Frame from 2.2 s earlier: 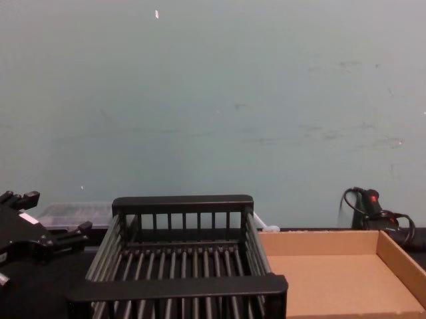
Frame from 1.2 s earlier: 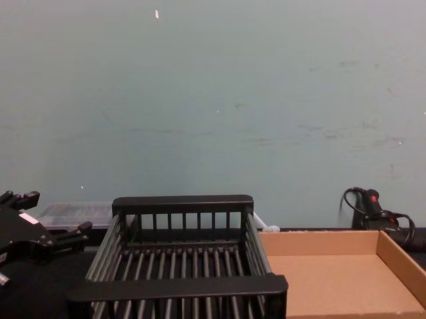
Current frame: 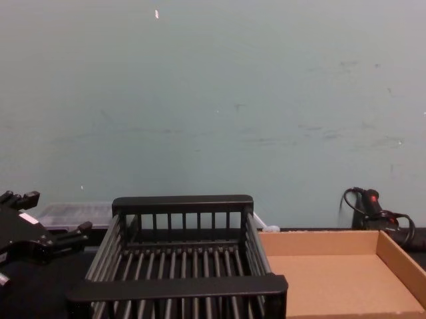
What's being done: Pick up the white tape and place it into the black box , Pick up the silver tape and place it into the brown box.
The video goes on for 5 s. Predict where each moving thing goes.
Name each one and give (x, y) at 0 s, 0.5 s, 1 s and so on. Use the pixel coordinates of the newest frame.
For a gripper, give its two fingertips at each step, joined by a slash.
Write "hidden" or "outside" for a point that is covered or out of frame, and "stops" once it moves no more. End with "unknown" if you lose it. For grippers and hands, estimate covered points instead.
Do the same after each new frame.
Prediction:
white tape roll: hidden hidden hidden hidden hidden (376, 271) (324, 238) (280, 224) (248, 222) (236, 222) (219, 253)
right gripper: outside outside outside outside outside (386, 250)/(391, 244) (335, 217)/(339, 211) (291, 203)/(296, 197) (260, 200)/(265, 194) (247, 200)/(252, 194) (241, 202)/(254, 191)

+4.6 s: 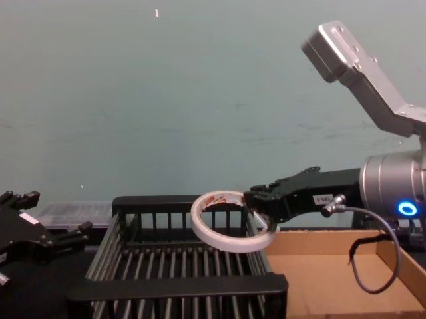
white tape roll: (234, 221) (215, 261) (204, 286) stops
right gripper: (245, 200)/(250, 194) (240, 203)/(255, 191) (234, 207)/(261, 187) (234, 209)/(272, 182) (257, 220)/(295, 189) (288, 257)/(327, 220) (290, 318)/(327, 284) outside outside outside outside

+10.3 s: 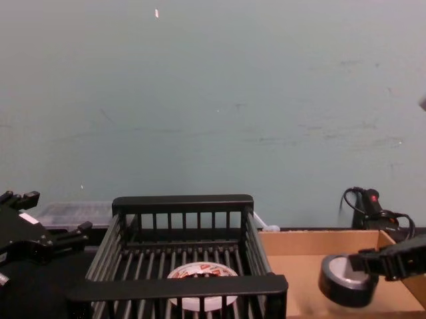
silver tape roll: (348, 280) (353, 273) (356, 268) (356, 274) (355, 294) stops
right gripper: (349, 263)/(359, 257) (355, 257)/(365, 252) (359, 253)/(369, 247) (357, 254)/(370, 248) (352, 253)/(376, 244) (352, 244)/(386, 229) (353, 235)/(396, 215) (357, 231)/(405, 208) (365, 237)/(414, 212) (373, 242)/(422, 216) (377, 244)/(425, 218)

